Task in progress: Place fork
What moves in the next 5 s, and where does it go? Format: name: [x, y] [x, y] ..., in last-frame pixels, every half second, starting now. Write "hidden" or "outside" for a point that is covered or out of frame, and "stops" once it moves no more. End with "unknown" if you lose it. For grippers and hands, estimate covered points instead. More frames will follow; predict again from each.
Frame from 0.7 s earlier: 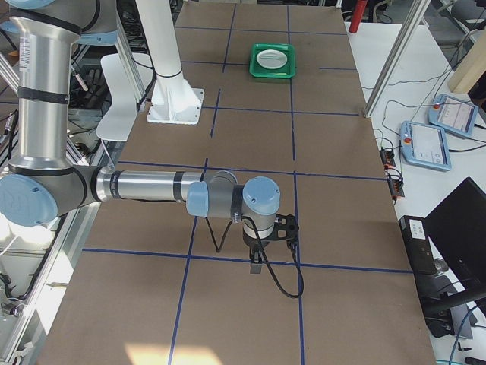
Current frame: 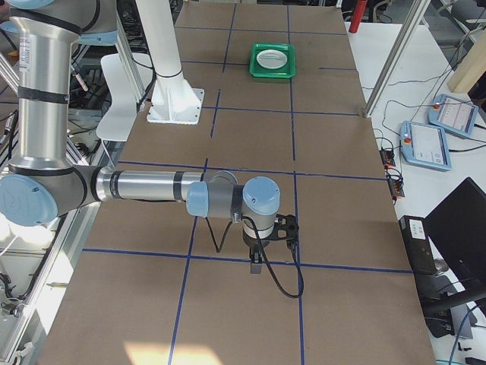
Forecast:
pale plastic fork: [271, 59] [271, 59] [271, 59] [271, 59] [271, 59] [271, 59] [271, 59] [271, 59] [271, 58] [271, 52] [272, 46]

